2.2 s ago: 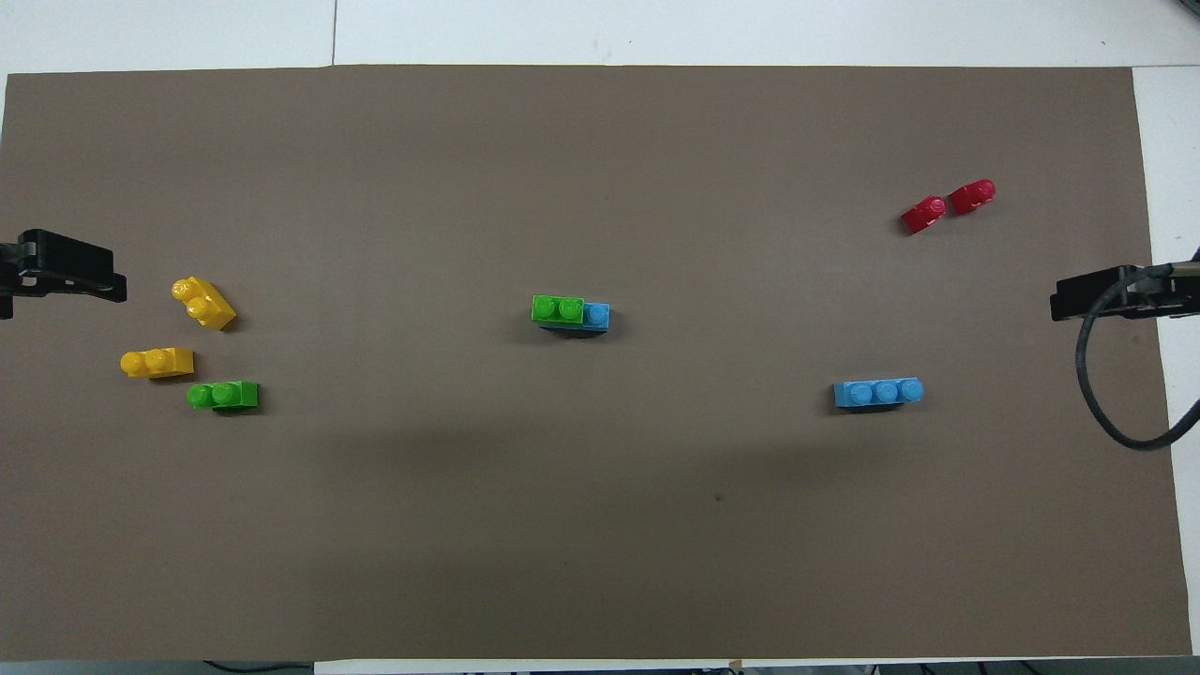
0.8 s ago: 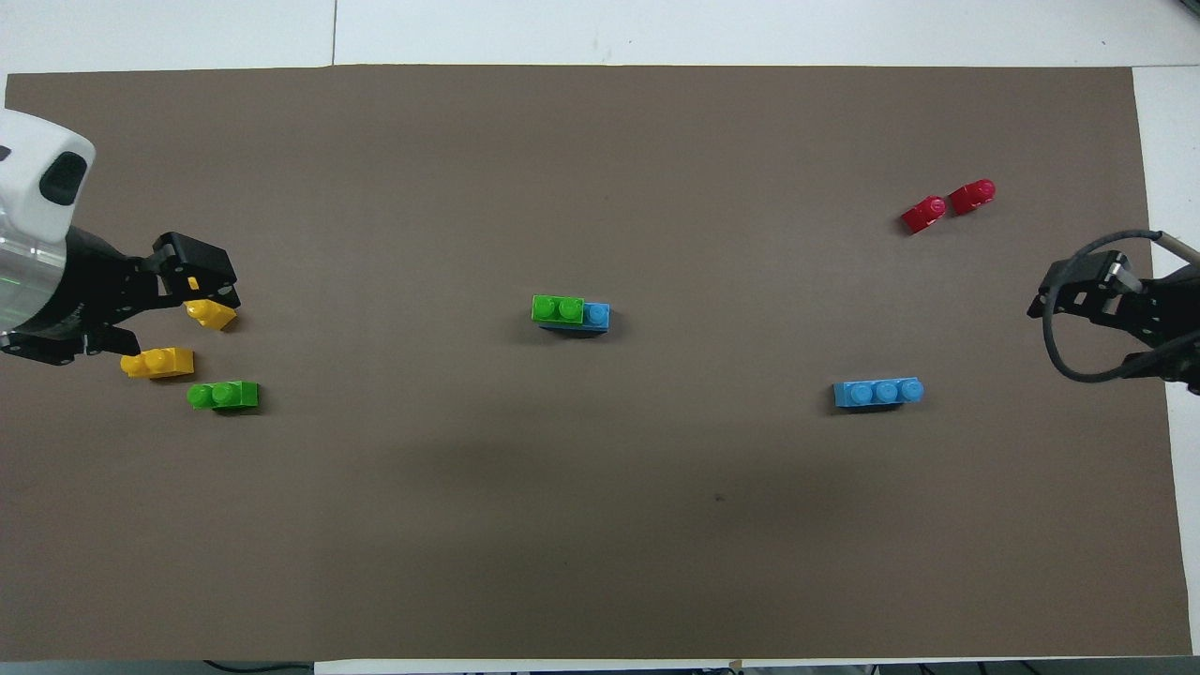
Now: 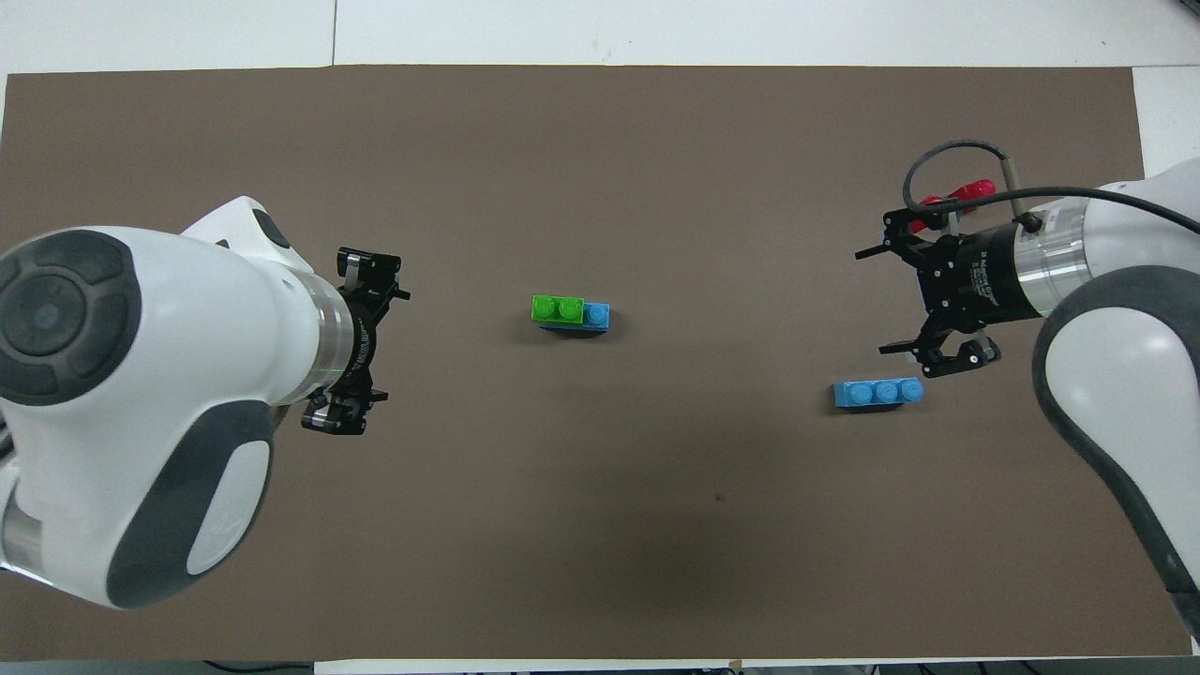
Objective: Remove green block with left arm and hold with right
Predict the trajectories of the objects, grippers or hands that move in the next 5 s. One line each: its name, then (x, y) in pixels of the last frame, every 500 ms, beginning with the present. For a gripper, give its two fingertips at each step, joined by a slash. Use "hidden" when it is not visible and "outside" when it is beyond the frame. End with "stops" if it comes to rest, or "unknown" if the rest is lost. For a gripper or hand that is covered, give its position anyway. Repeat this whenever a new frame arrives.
robot's left gripper: (411, 298)/(400, 390) (487, 292)/(496, 372) (513, 274)/(525, 348) (531, 263)/(542, 332) (532, 267)/(544, 334) (537, 270)/(549, 336) stops
robot's right gripper: (867, 340)/(849, 255) (769, 330)/(764, 253) (709, 345)/(704, 272) (670, 344)/(669, 275) (630, 349)/(630, 283) (615, 350)/(615, 284) (600, 348)/(602, 283) (593, 350)/(594, 285) (593, 351)/(594, 292) (588, 332)/(588, 305) (588, 329)/(588, 305)

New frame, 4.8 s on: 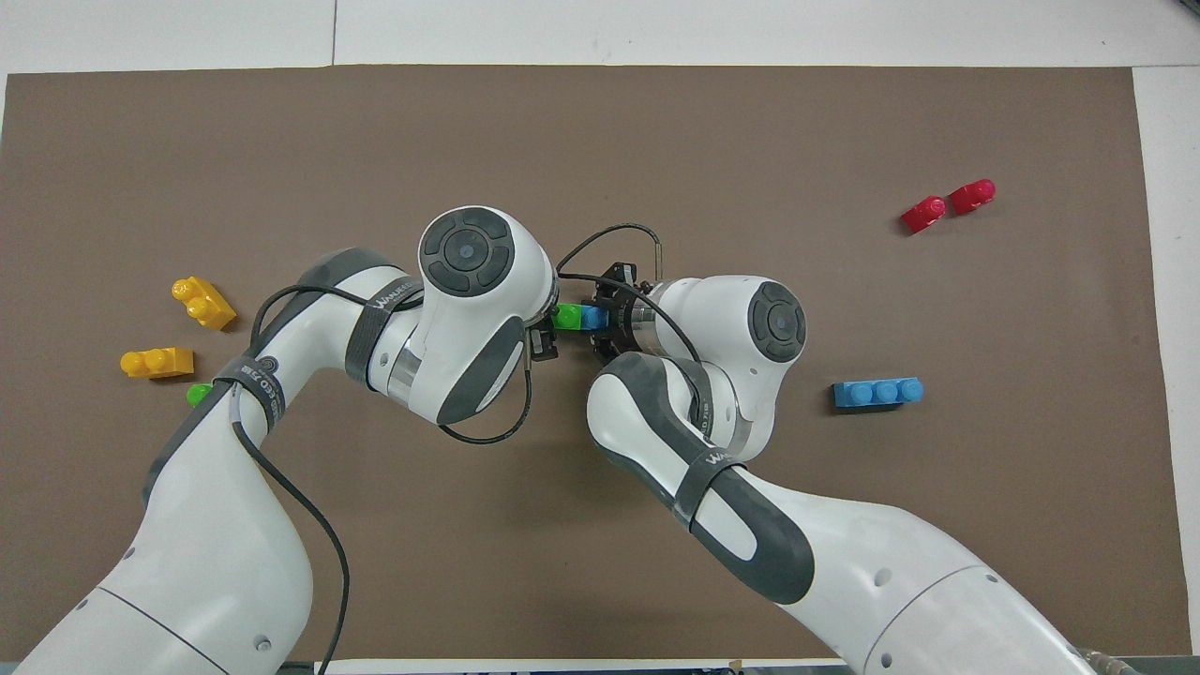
green block: (557, 317) (560, 308) (535, 291) (463, 273) (357, 276) (278, 304) (277, 317) (274, 320) (271, 319) stops
long blue block: (572, 319) (574, 313) (573, 310) (584, 305) (612, 287) (739, 254) (829, 255) (857, 272) (868, 282) stops
robot's left gripper: (535, 271)/(547, 333) (545, 295)/(550, 322) (528, 277)/(534, 304) (450, 265)/(456, 295) (313, 256)/(306, 284) (271, 287)/(257, 309) (275, 295)/(259, 314) (276, 297)/(258, 315) (270, 298)/(251, 314) (276, 281)/(226, 324) (248, 268)/(190, 315)
robot's right gripper: (588, 329)/(588, 305) (590, 324)/(591, 300) (587, 320)/(588, 296) (588, 322)/(589, 299) (621, 302)/(619, 278) (757, 261)/(751, 234) (839, 265)/(834, 240) (864, 283)/(859, 259) (873, 297)/(871, 274) (885, 297)/(883, 274) (888, 303)/(885, 269)

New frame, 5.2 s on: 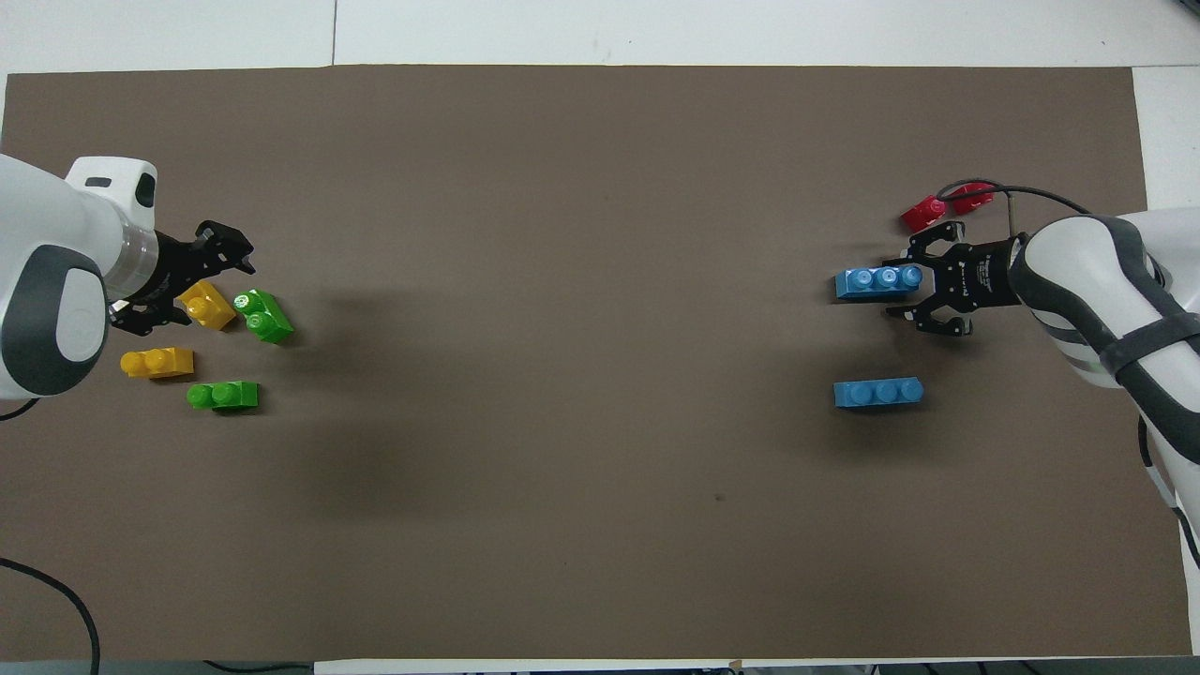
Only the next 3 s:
robot's left gripper: (223, 256)/(160, 306) (169, 238)/(88, 290) (125, 281)/(17, 307) (134, 274)/(27, 295) (128, 280)/(21, 288) stops
robot's right gripper: (889, 314)/(884, 256) (906, 300)/(897, 227) (998, 272)/(954, 201) (1108, 286)/(1021, 250) (1139, 341)/(1041, 314) (1156, 345)/(1056, 317) (1168, 337)/(1064, 324)

